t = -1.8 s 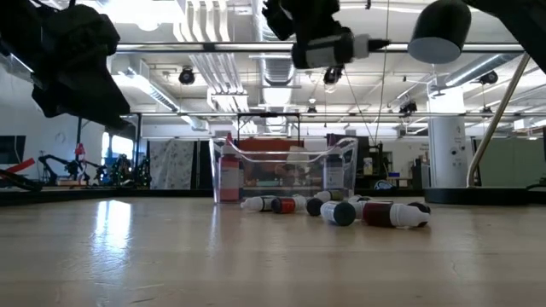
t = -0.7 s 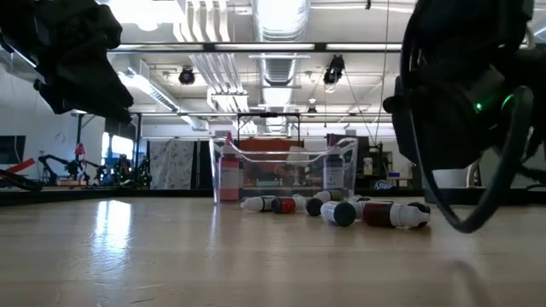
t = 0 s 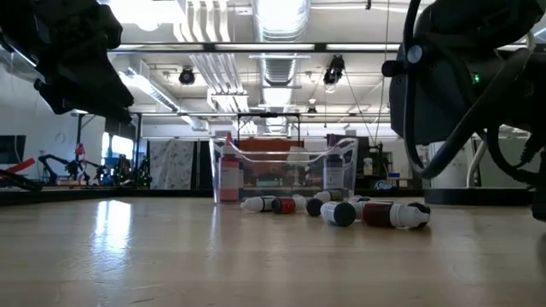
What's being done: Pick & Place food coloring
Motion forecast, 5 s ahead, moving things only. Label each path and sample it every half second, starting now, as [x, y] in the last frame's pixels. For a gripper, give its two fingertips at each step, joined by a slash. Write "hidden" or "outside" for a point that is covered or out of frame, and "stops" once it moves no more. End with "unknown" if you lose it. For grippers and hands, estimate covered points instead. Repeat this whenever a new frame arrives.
robot's left gripper: [130, 116]/[134, 103] [130, 116]/[134, 103] [132, 114]/[137, 101] [131, 115]/[138, 100] [136, 113]/[145, 99] [134, 126]/[143, 114] [133, 128]/[141, 116] [130, 130]/[138, 118] [130, 130]/[138, 118] [135, 125]/[144, 112] [138, 122]/[145, 109]

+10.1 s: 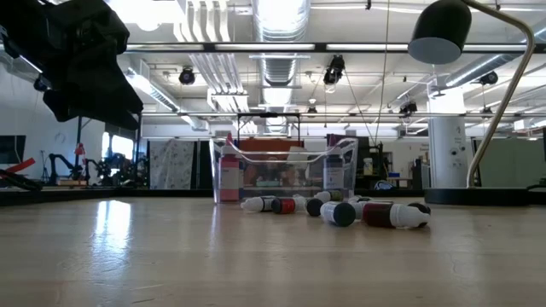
large black squeeze bottle: hidden hidden hidden hidden hidden hidden [412, 73] [341, 86] [300, 129] [309, 161] [317, 169]
robot's right gripper: outside outside outside outside outside outside outside [317, 42]/[323, 45] [294, 112]/[302, 112] [303, 143]/[311, 142] [310, 155]/[320, 153]

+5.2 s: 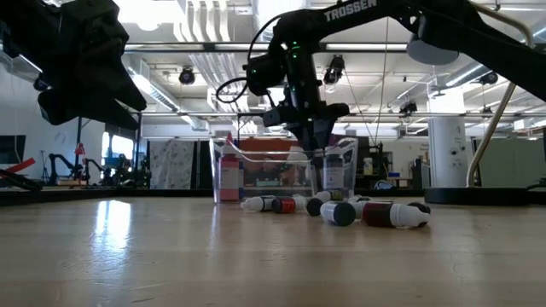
small black bottle with white cap: [411, 213] [411, 213] [411, 213] [411, 213] [411, 213] [416, 213] [452, 213] [475, 213] [475, 213] [441, 191] [339, 123]
robot's right gripper: [313, 158]/[323, 156] [315, 153]/[325, 150] [305, 116]/[315, 112] [333, 29]/[326, 39] [467, 140]/[419, 140] [456, 200]/[410, 192] [449, 225]/[407, 216] [438, 139]/[413, 145] [475, 194]/[470, 198] [474, 224]/[473, 221] [383, 168]/[386, 169]

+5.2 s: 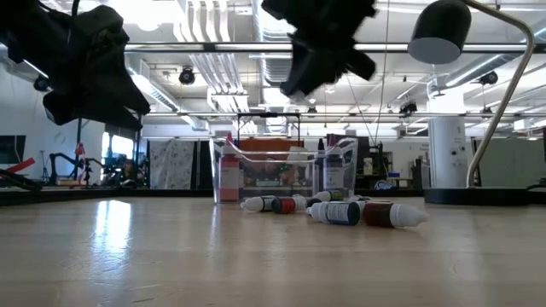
small black bottle with white cap: [292, 91] [296, 135] [300, 179] [302, 196] stops
small dark bottle with white cap: [259, 204] [259, 204] [259, 204] [259, 204] [259, 204] [257, 203] [254, 203] [273, 138] [291, 122] [290, 195] [290, 195]
robot's left gripper: [141, 124]/[151, 111] [140, 130]/[150, 114] [189, 100]/[190, 84] [237, 157]/[242, 153] [253, 197]/[265, 198] [255, 208]/[268, 207] [256, 211]/[262, 211] [295, 131]/[300, 128] [291, 108]/[300, 104] [262, 99]/[275, 94] [215, 107]/[225, 102]
robot's right gripper: [290, 97]/[296, 100] [276, 87]/[292, 95] [388, 94]/[390, 101] [490, 117]/[505, 119] [498, 146]/[516, 142] [493, 165]/[509, 157] [488, 170]/[509, 163] [453, 120]/[478, 125] [445, 108]/[468, 114] [425, 137]/[444, 143] [388, 169]/[415, 179]

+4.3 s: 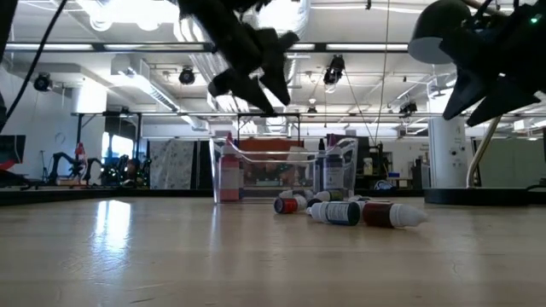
small brown bottle with white cap: [395, 215] [395, 215] [395, 215] [395, 215] [395, 215] [395, 215] [395, 215] [395, 215] [395, 215] [394, 215] [357, 210]
small dark bottle with white cap: [290, 195] [290, 195] [290, 195] [290, 195] [290, 195] [290, 195] [276, 195] stops
small purple bottle with white cap: [362, 203] [362, 203] [362, 203] [370, 203] [379, 204] [306, 124] [296, 176] [299, 194] stops
robot's left gripper: [273, 109]/[287, 103] [223, 109]/[236, 104] [184, 116]/[192, 111] [160, 114]/[167, 104] [164, 105]/[172, 94] [177, 94]/[186, 79] [177, 94]/[186, 79] [180, 102]/[188, 90] [180, 106]/[188, 94] [177, 108]/[184, 95] [177, 108]/[183, 96]
robot's right gripper: [444, 118]/[467, 123] [404, 163]/[432, 174] [357, 191]/[393, 200] [349, 205]/[384, 210] [379, 212]/[390, 212] [284, 103]/[293, 107] [285, 90]/[306, 98] [388, 132]/[377, 139] [395, 180]/[406, 194] [380, 244]/[394, 237] [355, 177]/[361, 179]

